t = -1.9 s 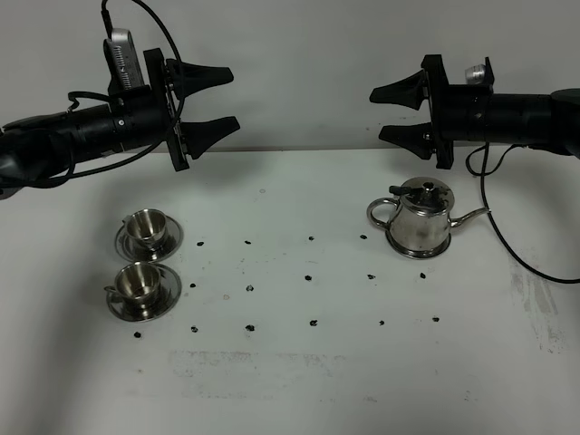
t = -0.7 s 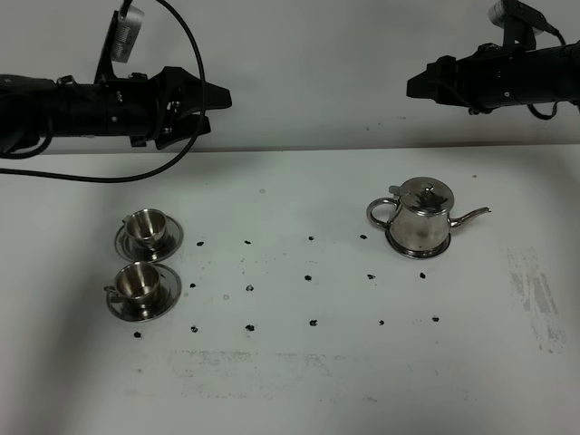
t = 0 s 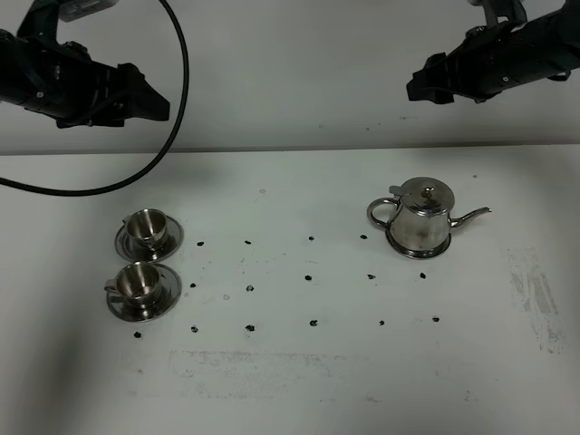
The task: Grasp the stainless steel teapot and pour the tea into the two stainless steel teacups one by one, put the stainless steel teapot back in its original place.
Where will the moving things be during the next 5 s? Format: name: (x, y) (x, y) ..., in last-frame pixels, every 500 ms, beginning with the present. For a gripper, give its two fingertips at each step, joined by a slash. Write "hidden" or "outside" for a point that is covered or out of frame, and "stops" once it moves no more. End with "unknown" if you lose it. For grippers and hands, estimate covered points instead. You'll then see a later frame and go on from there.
left gripper: (169, 111)/(127, 116) (81, 136)/(44, 150) (12, 217)/(0, 227) outside outside outside outside outside outside outside outside
right gripper: (407, 91)/(433, 97) (386, 42)/(415, 59) (357, 69)/(374, 98) (303, 120)/(321, 160) (297, 151)/(313, 191) (302, 177)/(317, 214) (310, 189)/(321, 224) (310, 171)/(315, 206) (289, 148)/(287, 174) (300, 117)/(295, 138) (310, 128)/(318, 146)

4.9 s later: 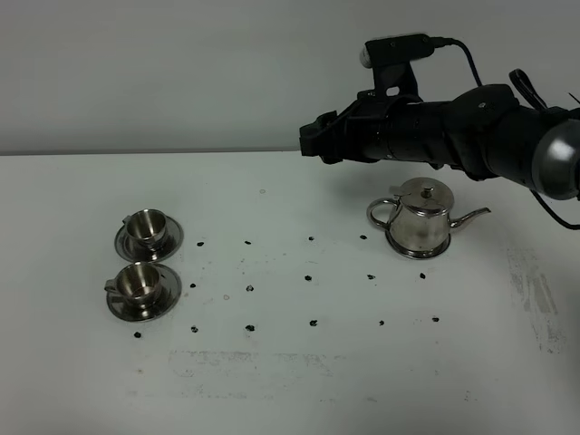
right gripper: (308, 134)/(315, 152) (320, 94)/(335, 116) (303, 72)/(320, 92) (317, 114)/(332, 130) (332, 156)/(343, 169) (346, 199)/(355, 208) (355, 209)/(362, 218) (363, 219)/(370, 228) (369, 227)/(376, 237) (364, 230)/(373, 244) (359, 233)/(370, 252)

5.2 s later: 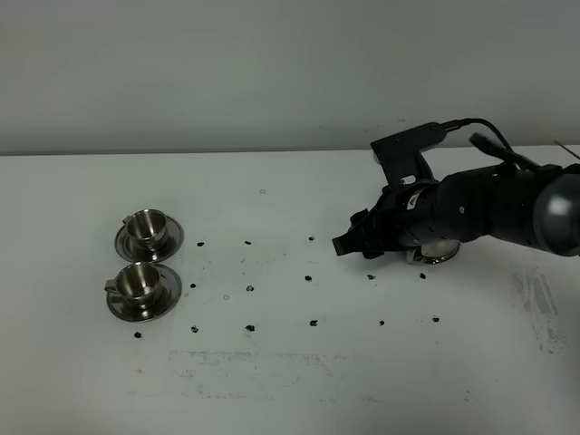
right gripper: (357, 234)/(369, 255) (369, 254)/(384, 273) (380, 255)/(394, 275) (401, 257)/(413, 274) (420, 238)/(432, 249) (435, 220)/(448, 227) (437, 214)/(448, 220) (438, 210)/(449, 216) (437, 220)/(450, 221) (436, 229)/(452, 227) (436, 237)/(453, 230)

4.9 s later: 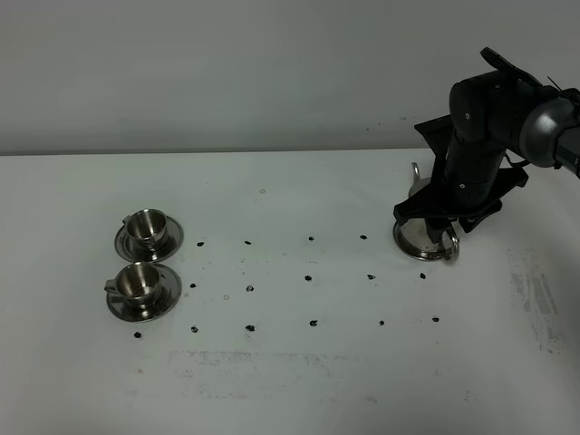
stainless steel teapot: (429, 217) (428, 213) (428, 210) (418, 177) (307, 201) (229, 237) (226, 248) (214, 256) (208, 256) (200, 253) (197, 253)
right gripper: (435, 237)/(453, 231) (440, 232)/(453, 227) (444, 227)/(452, 222) (434, 200)/(443, 196) (333, 229)/(342, 222) (265, 268)/(274, 260) (263, 271)/(270, 262) (254, 276)/(258, 267) (245, 271)/(249, 262) (236, 265)/(240, 256) (234, 262)/(237, 253)

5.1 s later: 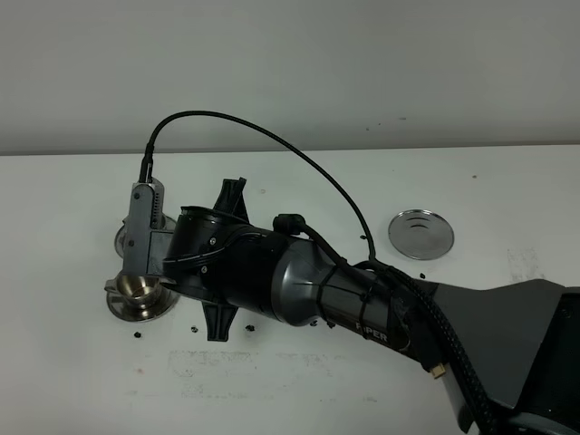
stainless steel teapot: (197, 253) (197, 254) (197, 266) (197, 261) (199, 260) (198, 258) (196, 253) (195, 250) (194, 248) (194, 244) (194, 242)
right gripper: (234, 261)/(237, 252) (234, 260)/(236, 251) (237, 266)/(238, 257) (241, 254)/(240, 245) (241, 249)/(240, 240) (239, 245)/(237, 236) (235, 238)/(233, 230) (234, 235)/(231, 227) (233, 232)/(230, 224) (232, 228)/(229, 219) (232, 224)/(229, 216)

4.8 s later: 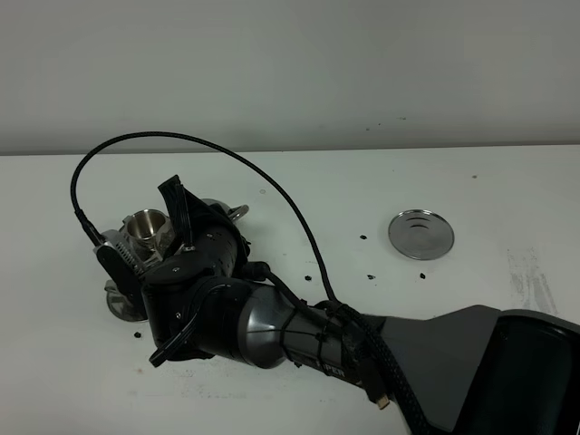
stainless steel teapot: (194, 242) (194, 241) (195, 241) (195, 240) (195, 242) (196, 249) (193, 239) (169, 281) (193, 308) (199, 284) (207, 202)
right gripper: (232, 225)/(228, 217) (233, 224)/(229, 215) (233, 223)/(229, 214) (233, 222)/(229, 213) (233, 223)/(230, 215) (237, 235)/(234, 226) (242, 232)/(242, 223) (220, 296)/(224, 286) (238, 327)/(244, 318) (242, 304)/(249, 295) (251, 218)/(256, 209)

